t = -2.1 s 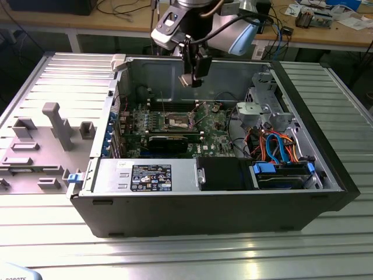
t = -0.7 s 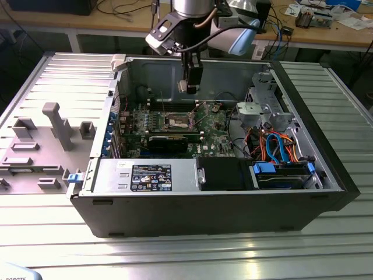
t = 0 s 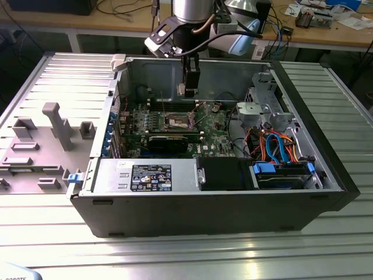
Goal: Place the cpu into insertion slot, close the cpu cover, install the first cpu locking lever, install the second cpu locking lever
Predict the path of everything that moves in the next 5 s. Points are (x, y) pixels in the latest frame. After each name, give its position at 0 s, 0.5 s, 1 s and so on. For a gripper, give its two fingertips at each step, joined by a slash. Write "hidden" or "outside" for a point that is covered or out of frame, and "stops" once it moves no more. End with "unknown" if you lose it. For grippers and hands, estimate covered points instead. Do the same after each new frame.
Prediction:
silver CPU chip: (186, 89) (186, 90) (186, 91) (185, 93) (184, 95) (184, 96) (182, 99) (181, 102) (181, 106) (180, 109) (180, 112)
gripper: (188, 97)/(187, 86) (188, 98)/(187, 86) (188, 98)/(187, 86) (188, 98)/(187, 86) (187, 100)/(186, 89) (186, 104)/(184, 92) (184, 106)/(182, 95) (183, 110)/(181, 99) (183, 112)/(181, 101) (182, 116)/(181, 104) (181, 119)/(181, 108)

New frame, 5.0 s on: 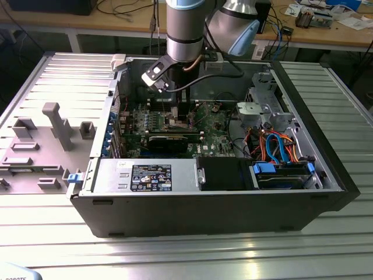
silver CPU chip: (180, 112) (178, 115) (178, 117) (178, 118) stops
gripper: (181, 119)/(181, 108) (180, 123)/(179, 112) (179, 124)/(178, 113) (179, 125)/(178, 114) stops

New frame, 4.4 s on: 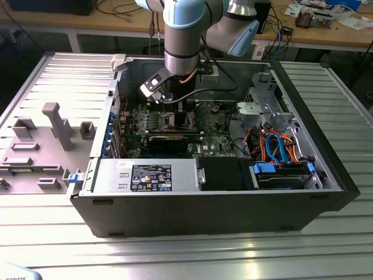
gripper: (179, 128)/(178, 115) (179, 128)/(178, 115) (179, 128)/(179, 115) (179, 128)/(179, 114) (179, 127)/(179, 113) (179, 126)/(179, 111) (179, 120)/(179, 113) (179, 116)/(179, 116) stops

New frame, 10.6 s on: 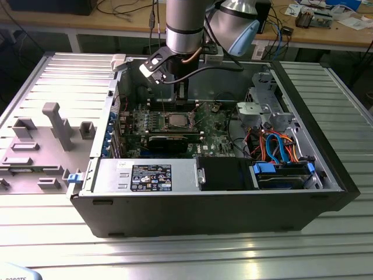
gripper: (179, 109)/(179, 109) (180, 109)/(180, 109) (180, 108)/(180, 108) (180, 108)/(180, 107) (180, 106)/(180, 106) (180, 105)/(180, 105) (180, 103)/(180, 103) (180, 102)/(180, 102) stops

